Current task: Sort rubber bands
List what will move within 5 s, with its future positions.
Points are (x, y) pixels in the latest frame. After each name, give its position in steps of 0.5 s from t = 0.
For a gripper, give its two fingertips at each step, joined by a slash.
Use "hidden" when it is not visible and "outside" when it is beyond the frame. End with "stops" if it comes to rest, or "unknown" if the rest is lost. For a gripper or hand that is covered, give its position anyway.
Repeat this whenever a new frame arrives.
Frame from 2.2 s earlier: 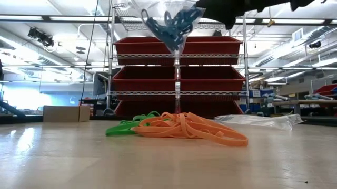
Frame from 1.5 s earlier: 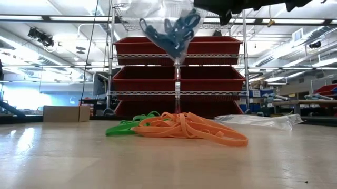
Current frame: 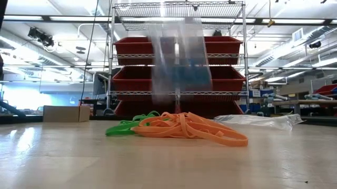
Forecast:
clear zip bag with blue rubber bands: (179, 58) (194, 90) (199, 90) (198, 90) (197, 82) (205, 52) (218, 12) (212, 17) (207, 10) (199, 6) (194, 7)
robot's left gripper: outside outside (140, 46)/(133, 45) (156, 71)/(153, 74) (159, 73)/(158, 75) (163, 42)/(167, 40) (169, 14)/(173, 7) (168, 10)/outside outside outside outside
robot's right gripper: outside outside/(206, 0) (235, 69)/(224, 65) (223, 74)/(216, 73) (206, 87)/(206, 86) (205, 19)/(205, 19) outside outside outside outside outside

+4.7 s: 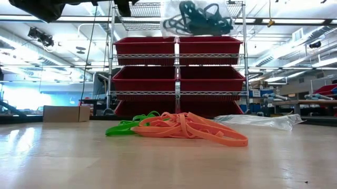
clear zip bag with blue rubber bands: (196, 4) (193, 9) (185, 15) (171, 15) (159, 16) (158, 18) (160, 15) (161, 14) (160, 17) (159, 20) (168, 25)
robot's right gripper: outside outside outside outside outside (192, 2)/(189, 11) outside/(187, 11) (185, 9)/(180, 20) (187, 7)/(184, 12) (187, 9)/(187, 9) (192, 17)/(192, 17)

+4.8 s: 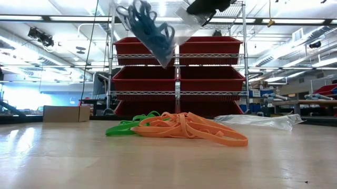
clear zip bag with blue rubber bands: (159, 22) (180, 30) (189, 34) (188, 36) (187, 36) (188, 38) (182, 46) (181, 43) (181, 36) (181, 37) (179, 39)
robot's left gripper: outside outside (152, 1)/outside (158, 8)/outside (164, 7)/outside (167, 5)/(167, 5) (165, 13)/(165, 13) outside outside stops
robot's right gripper: (188, 11)/(188, 11) (194, 9)/(194, 9) (202, 23)/(202, 23) (198, 22)/(198, 22) (198, 22)/(198, 22) (199, 22)/(199, 22) (204, 15)/(202, 18) outside/(181, 5) outside/(175, 4) (172, 3)/(172, 5) (176, 6)/(175, 7)

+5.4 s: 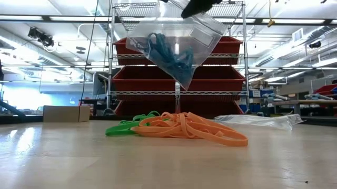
clear zip bag with blue rubber bands: (177, 40) (174, 43) (170, 36) (172, 38) (171, 38) (187, 40) (186, 40) (179, 38) (174, 37) (176, 37) (176, 38)
robot's left gripper: outside (165, 2)/(165, 2) outside outside outside outside (148, 15)/(154, 7) (142, 33)/(147, 21) (149, 43)/(159, 36) (141, 46)/(151, 40) (151, 53)/(155, 51)
robot's right gripper: (183, 15)/(183, 16) (190, 21)/(189, 23) (196, 27)/(196, 27) (200, 31)/(199, 32) (200, 31)/(200, 31) (202, 25)/(202, 25) (201, 24)/(201, 24) (192, 23)/(192, 23) (188, 21)/(188, 21) stops

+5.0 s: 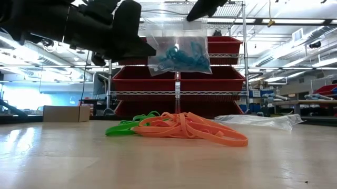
clear zip bag with blue rubber bands: (176, 38) (177, 35) (177, 32) (177, 30) (179, 32) (180, 33) (176, 32) (173, 31) (176, 30) (180, 32) (181, 33)
robot's left gripper: (151, 53)/(155, 51) (140, 61)/(140, 61) (142, 33)/(149, 24) (140, 7)/(149, 0) (142, 8)/(147, 4) (145, 3)/(146, 2) outside outside outside (151, 0)/(151, 0) outside
robot's right gripper: (188, 20)/(188, 20) (186, 9)/(186, 9) (186, 10)/(186, 10) (187, 11)/(187, 11) (187, 11)/(187, 11) (187, 11)/(187, 11) (190, 8)/(190, 8) (193, 10)/(193, 10) (194, 3)/(194, 3) (195, 9)/(195, 9) (194, 7)/(194, 7)

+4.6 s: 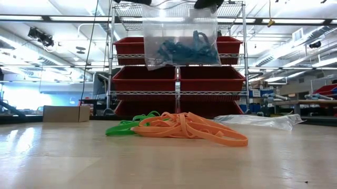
clear zip bag with blue rubber bands: (181, 33) (181, 33) (181, 33) (181, 32) (181, 32) (181, 32) (181, 31) (177, 38) (166, 29) (169, 35) (169, 25)
robot's left gripper: (151, 1)/(151, 0) outside (137, 0)/outside (138, 5)/outside (143, 6)/outside (144, 6)/(146, 1) (145, 3)/(145, 2) outside outside outside outside
robot's right gripper: (195, 8)/(195, 8) (193, 7)/(193, 7) (192, 5)/(192, 5) (190, 4)/(190, 4) (190, 3)/(190, 3) (188, 1)/(188, 1) (188, 1)/(188, 1) outside/(184, 2) outside outside/(164, 0) outside

